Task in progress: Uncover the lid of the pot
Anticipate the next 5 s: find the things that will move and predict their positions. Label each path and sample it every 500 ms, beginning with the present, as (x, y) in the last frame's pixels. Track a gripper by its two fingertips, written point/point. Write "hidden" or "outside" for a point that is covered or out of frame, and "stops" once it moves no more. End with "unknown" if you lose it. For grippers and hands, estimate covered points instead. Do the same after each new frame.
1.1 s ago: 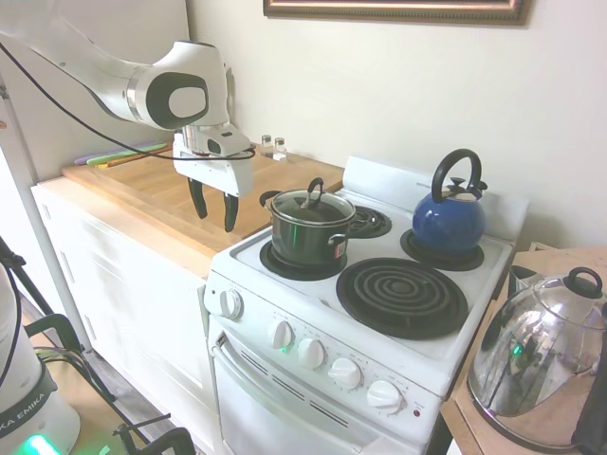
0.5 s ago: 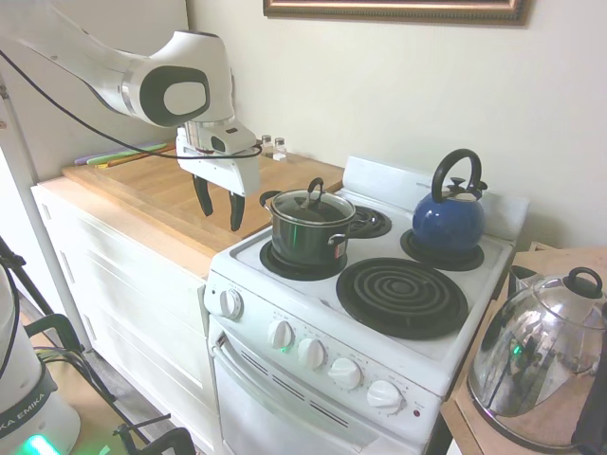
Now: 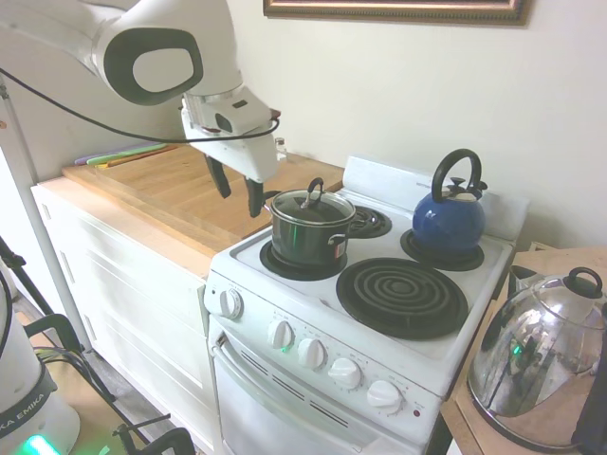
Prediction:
glass pot lid with black handle: (312, 205) (312, 205) (312, 205) (312, 205) (313, 205) (306, 193) (297, 178) (284, 161) (234, 130) (253, 132) (267, 155)
gripper: (255, 212)/(228, 194) (295, 192)/(265, 177) (322, 187)/(292, 173) (322, 188)/(301, 178) (317, 191)/(308, 186) (315, 188)/(315, 188) (314, 175)/(314, 175) (274, 137)/(274, 137) (227, 107)/(227, 107) (255, 114)/(255, 114) (266, 142)/(266, 142)

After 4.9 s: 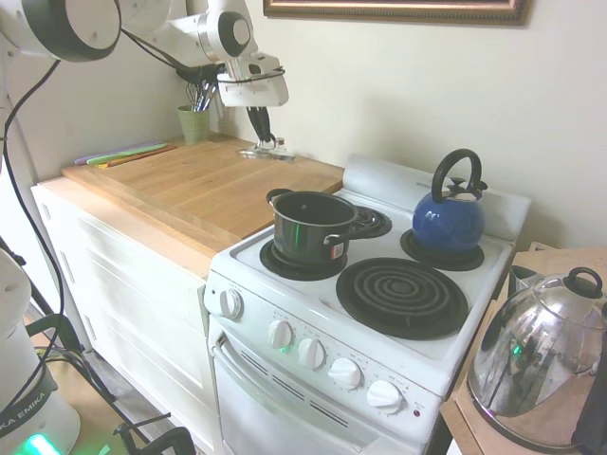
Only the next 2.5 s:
glass pot lid with black handle: (267, 153) (272, 170) (275, 180) (277, 183) stops
gripper: (266, 138)/(266, 138) (273, 157)/(273, 157) (273, 167)/(273, 167) (275, 172)/(275, 172) stops

